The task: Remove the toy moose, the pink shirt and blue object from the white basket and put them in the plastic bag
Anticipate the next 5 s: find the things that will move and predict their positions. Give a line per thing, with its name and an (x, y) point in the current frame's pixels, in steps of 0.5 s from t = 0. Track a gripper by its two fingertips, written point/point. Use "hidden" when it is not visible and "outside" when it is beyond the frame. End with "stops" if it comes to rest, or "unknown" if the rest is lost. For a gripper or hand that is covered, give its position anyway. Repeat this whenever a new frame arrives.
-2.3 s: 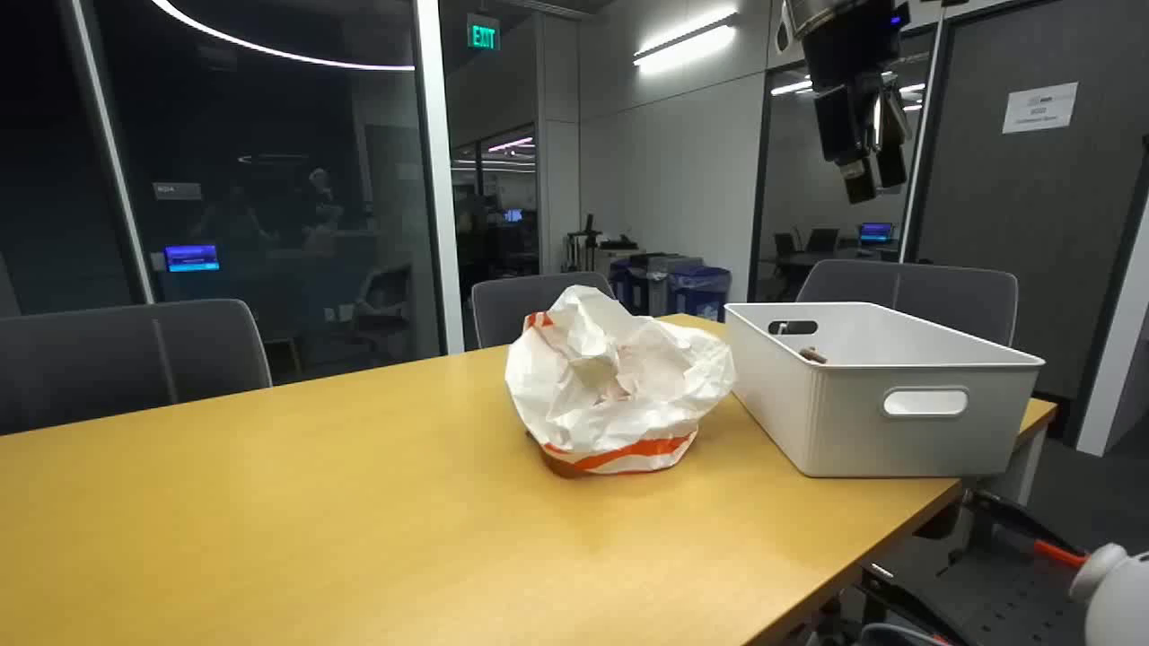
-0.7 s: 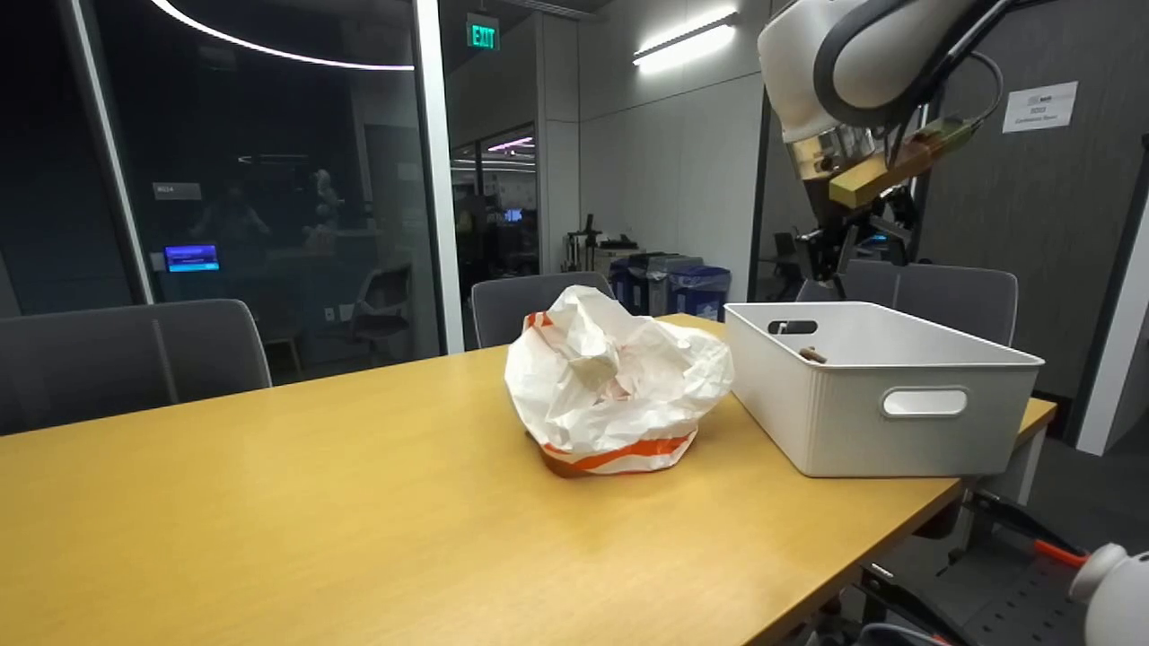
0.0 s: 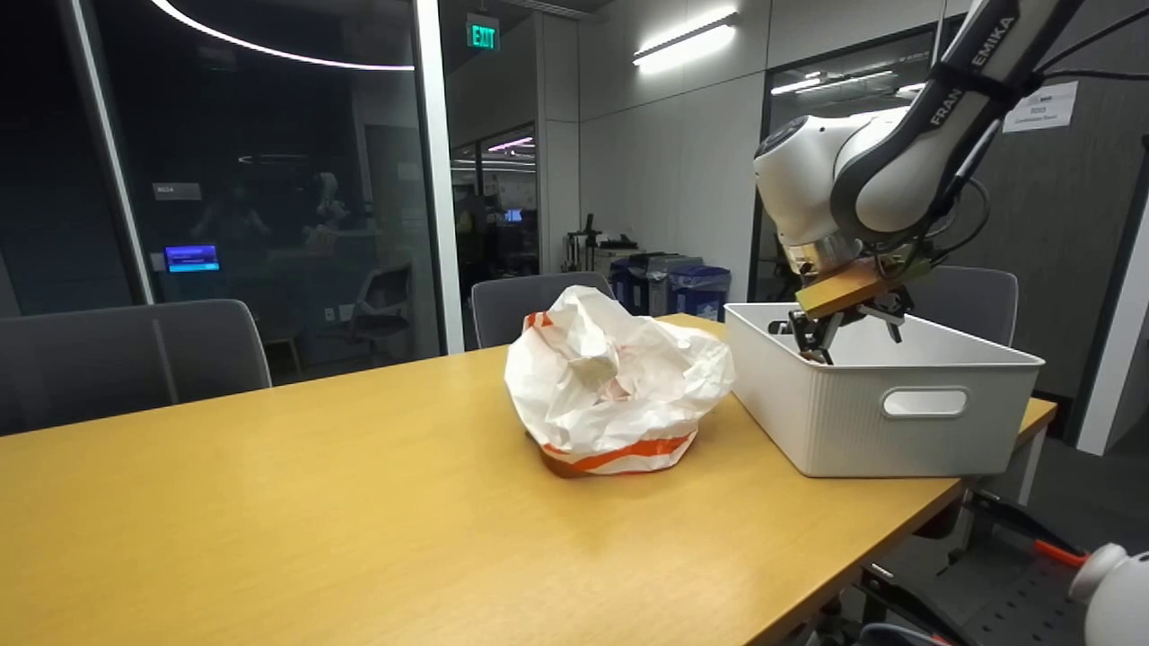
brown toy moose: (819, 380) (819, 380) (819, 380) (816, 381) (813, 382) (813, 381) (809, 364) (782, 321) (746, 270) (710, 219) (689, 238)
gripper: (891, 339)/(831, 362) (873, 348)/(812, 366) (854, 350)/(797, 362) (829, 368)/(775, 375) (818, 379)/(789, 381) (810, 383)/(803, 383) (811, 361)/(805, 361) (832, 286)/(826, 288) (809, 204)/(801, 206) (731, 196)/(724, 197) (716, 214)/(708, 217)

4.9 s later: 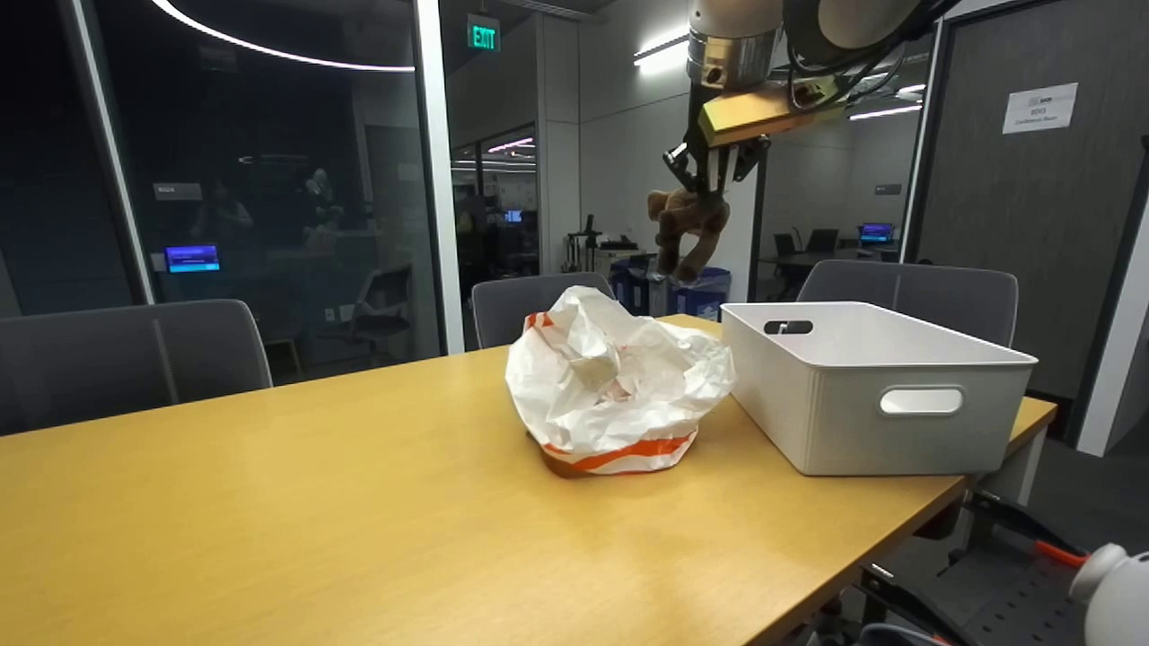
brown toy moose: (688, 230) (690, 263) (670, 312) (656, 327) (650, 356) (651, 360) (660, 372) stops
gripper: (711, 206)/(704, 208) (716, 240)/(708, 243) (694, 289)/(688, 293) (671, 294)/(665, 298) (663, 337)/(656, 341) (686, 328)/(651, 339) (719, 309)/(666, 325) (799, 241)/(748, 264) (889, 234)/(840, 269) (904, 266)/(856, 302) (926, 294)/(878, 331)

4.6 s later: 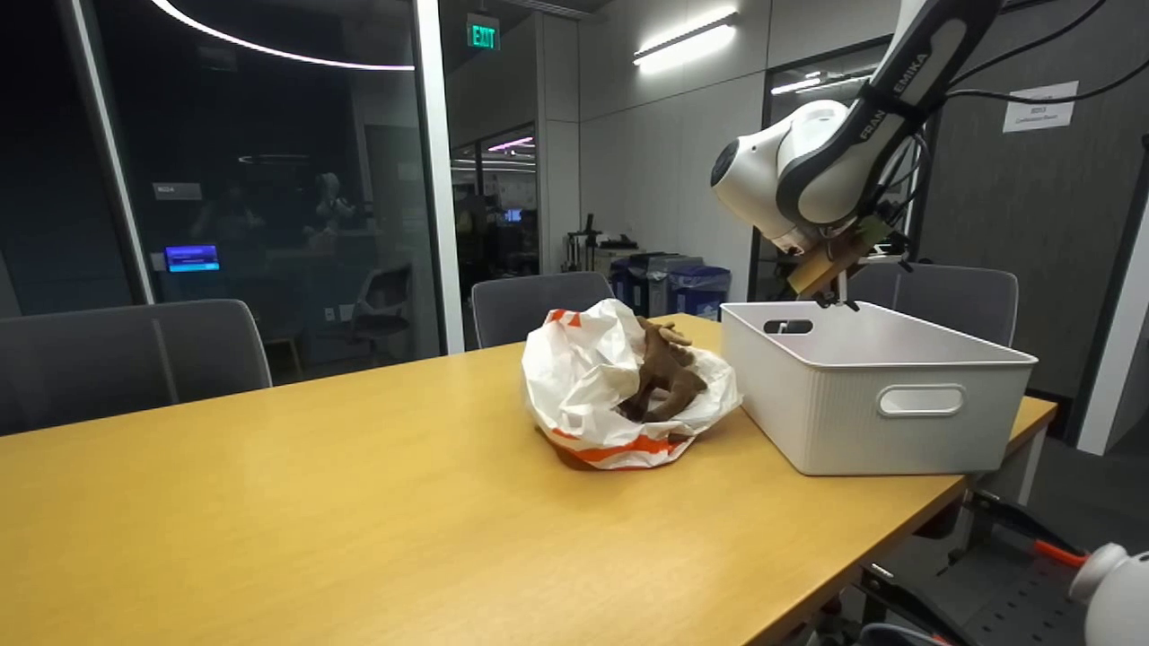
gripper: (905, 269)/(857, 305) (932, 305)/(882, 340) (932, 343)/(873, 369) (896, 357)/(837, 372) (893, 375)/(834, 385) (901, 396)/(848, 402) (895, 410)/(864, 412) (915, 409)/(853, 413) (900, 420)/(853, 420) (901, 405)/(890, 406) (906, 389)/(894, 392)

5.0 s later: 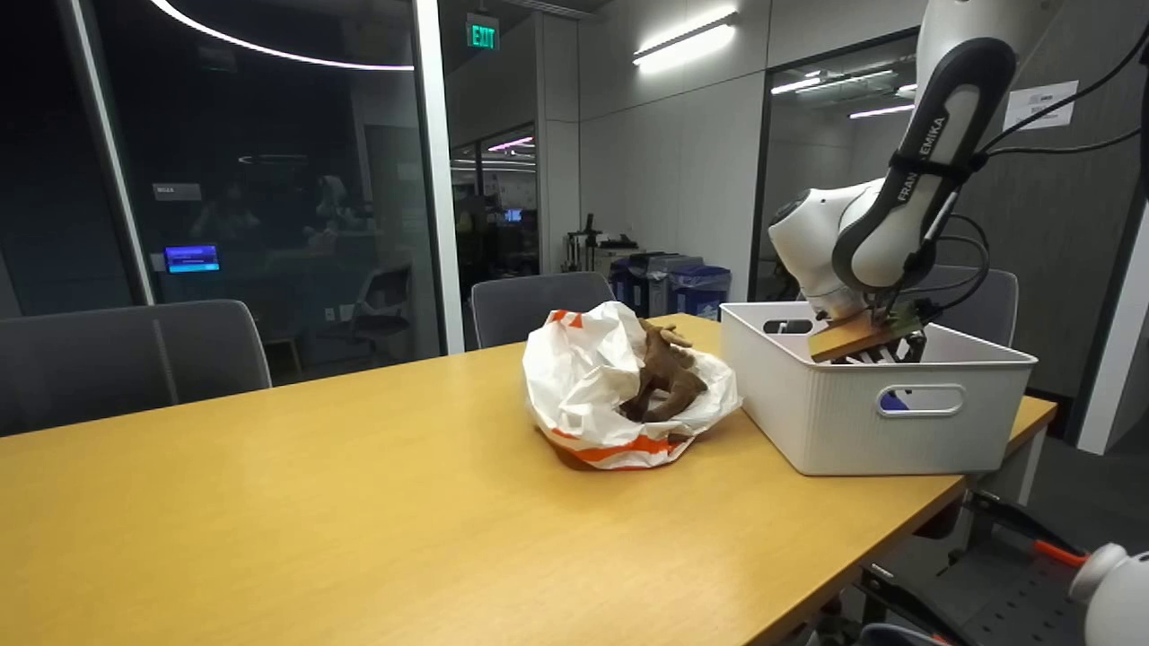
pink shirt: hidden hidden hidden hidden hidden hidden (837, 389) (813, 349) (804, 311) (788, 272) (768, 233)
blue object: (887, 409) (887, 409) (888, 408) (889, 407) (896, 407) (894, 409) (883, 397) (856, 348) (852, 304) (841, 266) (825, 231)
gripper: (906, 389)/(894, 392) (901, 372)/(853, 381) (889, 384)/(828, 389) (901, 382)/(842, 387) (917, 391)/(859, 401) (911, 413)/(874, 418) (891, 400)/(880, 401) (863, 356)/(863, 356) (856, 314)/(856, 314) (856, 265)/(856, 265) (824, 224)/(824, 224)

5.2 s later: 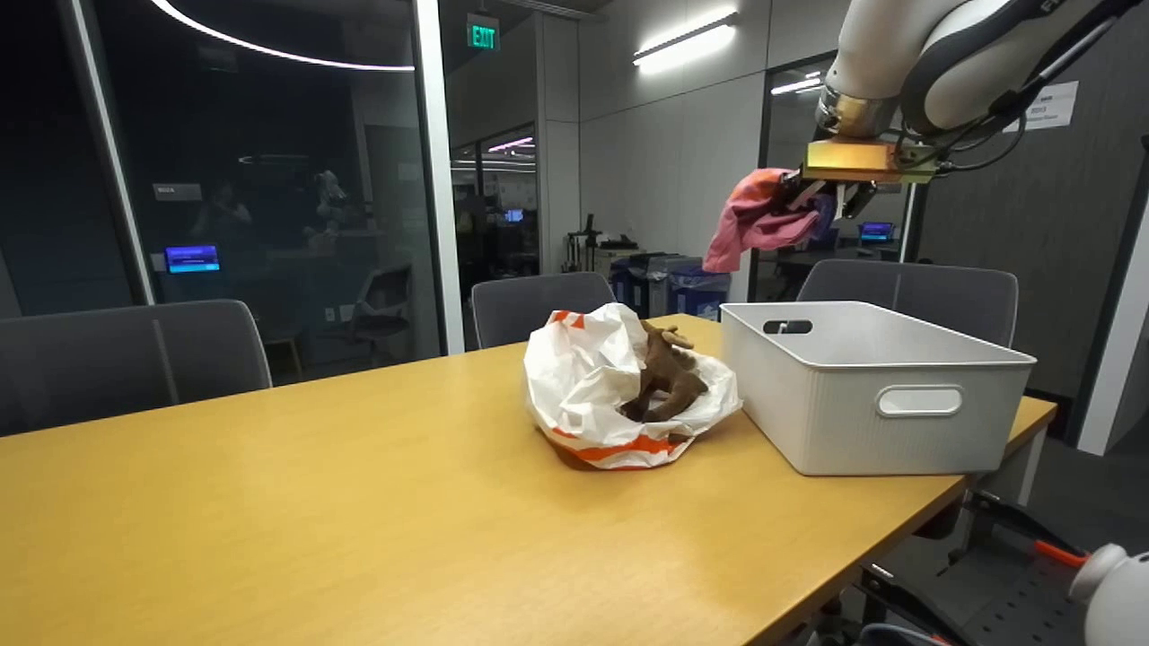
pink shirt: (759, 217) (719, 266) (691, 318) (676, 355) (653, 362) (628, 361) (616, 367) (604, 373) (607, 373) (612, 373) (619, 368)
blue object: (819, 217) (780, 257) (735, 281) (708, 330) (687, 347) (666, 355) (654, 366) (643, 378) (654, 383) (665, 387) (668, 386)
white and orange plastic bag: (627, 386) (627, 386) (627, 386) (625, 389) (612, 388) (595, 386) (587, 387) stops
gripper: (807, 230)/(807, 230) (765, 272)/(765, 272) (729, 294)/(727, 295) (718, 326)/(717, 326) (690, 359)/(688, 360) (667, 354)/(665, 354) (653, 361)/(650, 361) (642, 388)/(640, 388) (658, 397)/(635, 394) (691, 396)/(641, 393) (704, 353)/(652, 353)

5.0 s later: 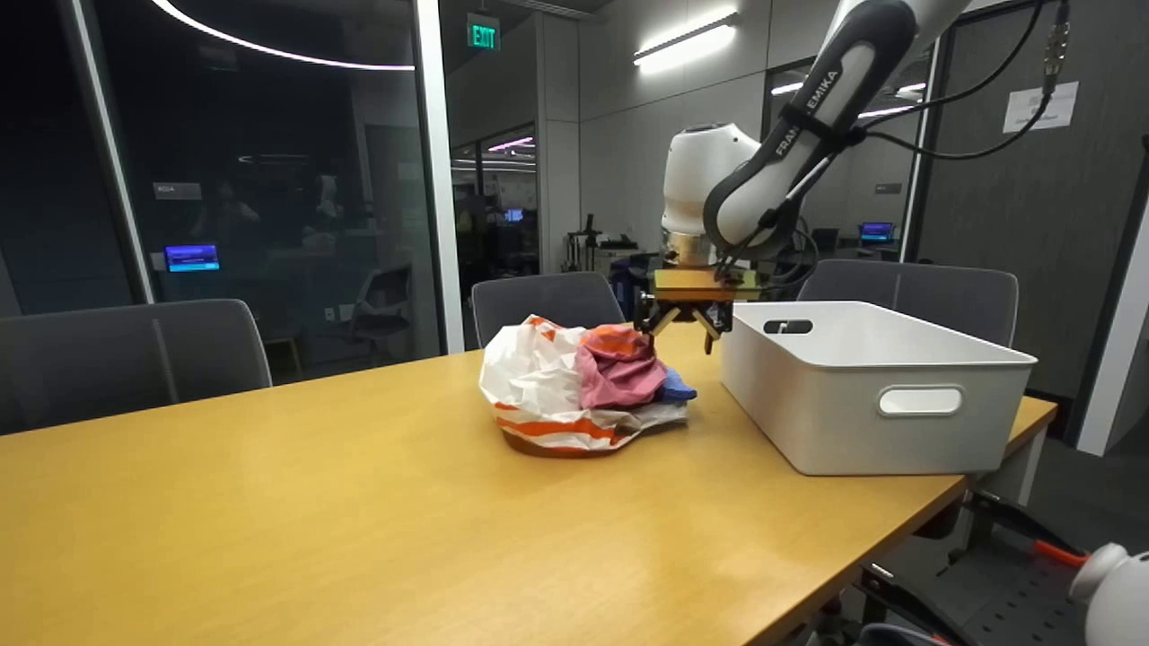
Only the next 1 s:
gripper: (704, 353)/(652, 353) (751, 281)/(698, 292) (786, 232)/(732, 248)

